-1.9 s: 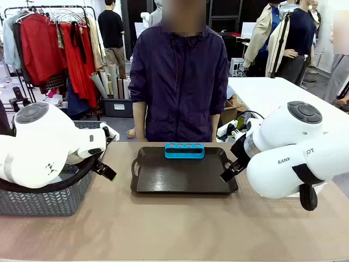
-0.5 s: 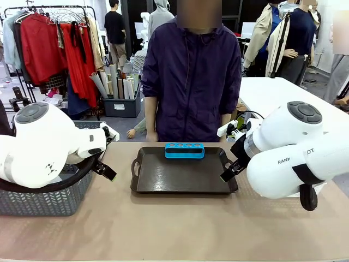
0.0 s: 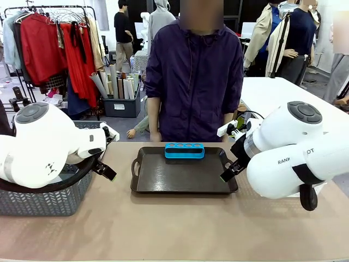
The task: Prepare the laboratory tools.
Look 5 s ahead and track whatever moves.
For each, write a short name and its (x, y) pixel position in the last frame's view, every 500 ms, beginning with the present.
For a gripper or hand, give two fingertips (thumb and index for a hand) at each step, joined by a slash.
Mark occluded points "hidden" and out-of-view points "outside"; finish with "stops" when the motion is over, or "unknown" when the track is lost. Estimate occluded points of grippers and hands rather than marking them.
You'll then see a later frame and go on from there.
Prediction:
robot's left gripper: (113, 178)/(96, 167) (113, 179)/(96, 168) (120, 187)/(104, 175) (119, 181)/(104, 168) (119, 184)/(104, 171) (120, 181)/(105, 168) (127, 154)/(113, 144) (126, 125)/(114, 117) (116, 115)/(104, 108) (117, 116)/(105, 108) (117, 110)/(105, 102)
robot's right gripper: (243, 165)/(226, 178) (243, 165)/(227, 178) (251, 163)/(234, 178) (251, 166)/(231, 182) (252, 166)/(233, 182) (240, 167)/(219, 179) (230, 144)/(209, 151) (242, 115)/(221, 120) (254, 99)/(235, 103) (255, 99)/(236, 103) (255, 96)/(236, 100)

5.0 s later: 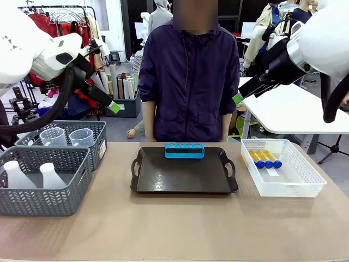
yellow test tube with blue cap: (272, 159) (272, 159) (272, 159) (273, 155) (275, 144) (249, 113) (204, 69) (185, 35) (187, 15) (189, 7) (191, 33)
hand on the right: outside (223, 144)/(228, 148) (249, 146)/(258, 149) (270, 146)/(281, 147) (273, 143)/(283, 143) (246, 109)/(255, 107) (200, 62)/(205, 55) (183, 26)/(188, 24) (187, 8)/(190, 7) (189, 1)/(191, 0) (192, 27)/(193, 24)
robot's left gripper: (117, 110)/(105, 102) (118, 107)/(106, 99) (118, 108)/(106, 100) (118, 108)/(106, 100) (118, 108)/(106, 100) (87, 111)/(72, 102) (58, 122)/(39, 115) (59, 122)/(41, 115) (48, 134)/(29, 127) (45, 144)/(25, 139) (51, 143)/(32, 139)

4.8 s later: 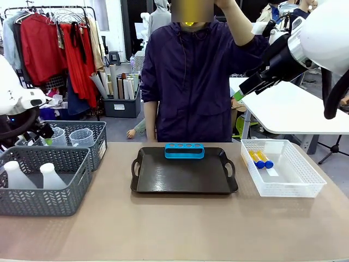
clear plastic measuring cup: (55, 142) (55, 142) (55, 142) (55, 142) (56, 140) (59, 123) (71, 98) (91, 79) (98, 76) (106, 73) (138, 85)
yellow test tube with blue cap: (189, 8) (194, 72) (198, 122) (199, 141) (198, 145) stops
yellow test tube with blue cap: (256, 159) (256, 159) (256, 159) (256, 159) (256, 159) (256, 159) (256, 159) (256, 159) (256, 159) (256, 159) (259, 151)
hand on the right: (189, 1)/(192, 0) (195, 65)/(195, 60) (200, 116)/(199, 109) (201, 135)/(199, 129) (209, 135)/(211, 135) (221, 138)/(225, 143) (228, 145)/(232, 150) (232, 146)/(237, 151) (244, 153)/(251, 158) (255, 159)/(264, 165) (258, 151)/(267, 155)
robot's left gripper: (49, 143)/(30, 139) (53, 145)/(34, 142) (56, 148)/(38, 144) (52, 148)/(43, 146) (49, 146)/(46, 146) (50, 127)/(47, 127) (61, 99)/(58, 98) (76, 78)/(74, 77) (77, 79)/(75, 77) (91, 72)/(89, 71) (123, 78)/(122, 77)

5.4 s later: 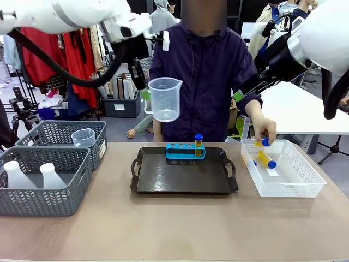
clear plastic measuring cup: (164, 99) (189, 131) (190, 144) (191, 147) (195, 158) (203, 162) (204, 167) stops
yellow test tube with blue cap: (262, 143) (255, 99) (209, 49) (193, 27) (186, 9) (186, 7) (189, 8) (190, 9) (189, 30) (188, 75) (188, 114)
hand on the right: (260, 142)/(270, 144) (255, 94)/(263, 92) (209, 43)/(209, 34) (193, 17)/(194, 10) (186, 1)/(189, 0) outside outside outside (190, 22)/(191, 17) (190, 67)/(189, 59) (190, 108)/(187, 102)
robot's left gripper: (149, 98)/(149, 97) (173, 129)/(173, 127) (174, 140)/(175, 138) (176, 140)/(176, 138) (180, 154)/(181, 151) (189, 157)/(189, 155) (190, 163)/(190, 160) (191, 162)/(192, 155) (190, 158)/(193, 145) (186, 147)/(188, 132) (167, 127)/(163, 112)

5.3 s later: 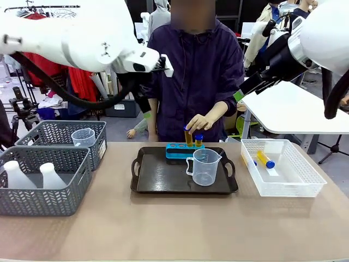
yellow test tube with blue cap: (188, 137) (189, 145) stops
yellow test tube with blue cap: (266, 159) (266, 159) (266, 159) (266, 159) (266, 159) (267, 153) (222, 102) (193, 64) (185, 53) (183, 42) (182, 28)
hand on the right: (190, 133)/(186, 128) (188, 126)/(197, 127) (230, 142)/(234, 146) (230, 142)/(235, 145) (259, 147)/(270, 148) (264, 152)/(274, 154) (216, 98)/(223, 95) (185, 56)/(191, 50) (177, 44)/(183, 38) (176, 31)/(183, 28) (176, 15)/(184, 15)
robot's left gripper: (147, 116)/(139, 100) (126, 106)/(114, 91) (128, 108)/(116, 93) (84, 122)/(67, 109) (29, 135)/(5, 123) (30, 137)/(5, 125) (19, 151)/outside (18, 159)/outside (18, 168)/outside (16, 171)/outside (15, 170)/(5, 168)

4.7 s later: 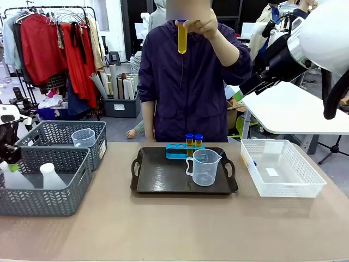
white conical flask: (17, 181) (20, 179) (20, 150) (36, 102) (65, 71) (69, 68) (89, 70) (124, 81) (140, 96) (139, 101) (135, 100)
yellow test tube with blue cap: (182, 36) (182, 22) (181, 14) (183, 9) (187, 7) (186, 10) (183, 32) (176, 68) (175, 98) (177, 124) (181, 137)
hand on the right: (176, 23)/(184, 23) (176, 9)/(184, 10) (176, 2)/(183, 1) (178, 1)/(184, 0) outside outside (178, 18)/(182, 15) (172, 56)/(172, 51) (171, 88)/(171, 86) (173, 115)/(176, 115) (176, 129)/(180, 129)
robot's left gripper: (14, 170)/(2, 168) (17, 168)/(7, 166) (15, 139)/(5, 136) (34, 86)/(25, 81) (67, 54)/(59, 48) (68, 55)/(60, 49) (88, 54)/(81, 48) (124, 63)/(118, 58) (146, 90)/(141, 86) (142, 91)/(137, 86) (134, 87)/(129, 82)

